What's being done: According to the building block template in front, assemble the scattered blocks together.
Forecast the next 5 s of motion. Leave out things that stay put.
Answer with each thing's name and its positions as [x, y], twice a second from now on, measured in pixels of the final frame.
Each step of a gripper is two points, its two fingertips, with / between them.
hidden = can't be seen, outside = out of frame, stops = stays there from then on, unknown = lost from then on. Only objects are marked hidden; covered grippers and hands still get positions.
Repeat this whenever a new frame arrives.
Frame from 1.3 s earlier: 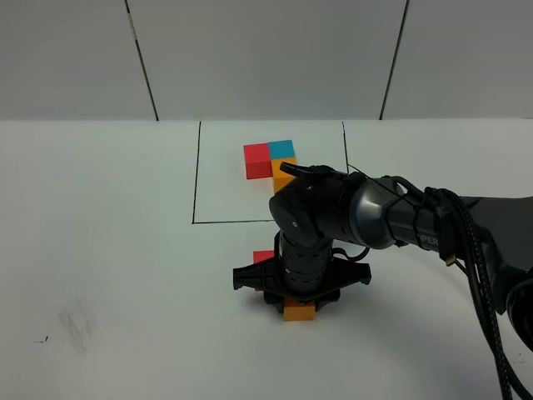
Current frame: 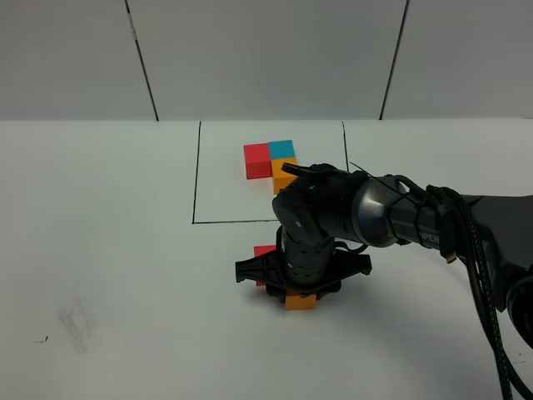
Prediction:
black robot gripper: [282, 301]/[318, 298] [284, 302]/[320, 298] [286, 303]/[322, 300] [283, 301]/[320, 298] [275, 297]/[316, 295] [263, 304]/[321, 298] [252, 310]/[327, 301] [248, 283]/[328, 267] [296, 235]/[381, 209] outside outside

